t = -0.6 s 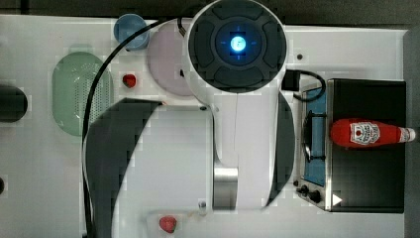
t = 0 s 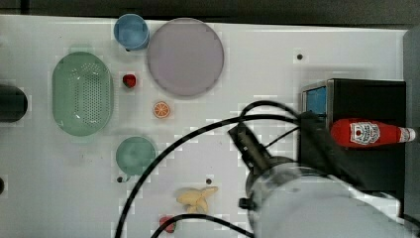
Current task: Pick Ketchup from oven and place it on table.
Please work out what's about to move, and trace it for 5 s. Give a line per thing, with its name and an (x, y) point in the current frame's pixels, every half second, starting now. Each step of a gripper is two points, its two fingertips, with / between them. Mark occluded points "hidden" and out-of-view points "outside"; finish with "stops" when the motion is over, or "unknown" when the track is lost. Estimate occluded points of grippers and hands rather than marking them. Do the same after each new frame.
red ketchup bottle: (370, 133) (370, 133) (370, 133) (370, 133) (370, 133) hidden hidden hidden hidden (210, 82) (229, 117)
gripper: (274, 188)/(244, 141) (321, 159)/(305, 114) (365, 160)/(360, 121) (387, 155)/(386, 119) (361, 149)/(362, 116) (358, 144)/(359, 119) (376, 138)/(377, 113) (366, 120)/(360, 90) (248, 96)/(228, 67) (196, 115)/(174, 94) (220, 139)/(206, 122)

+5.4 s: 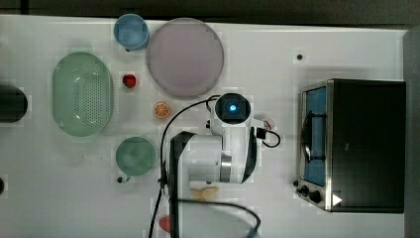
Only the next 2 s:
gripper: (231, 153)/(219, 137) (227, 149)/(213, 131) (228, 147)/(211, 125) (226, 113)/(202, 83) (237, 134)/(206, 92)

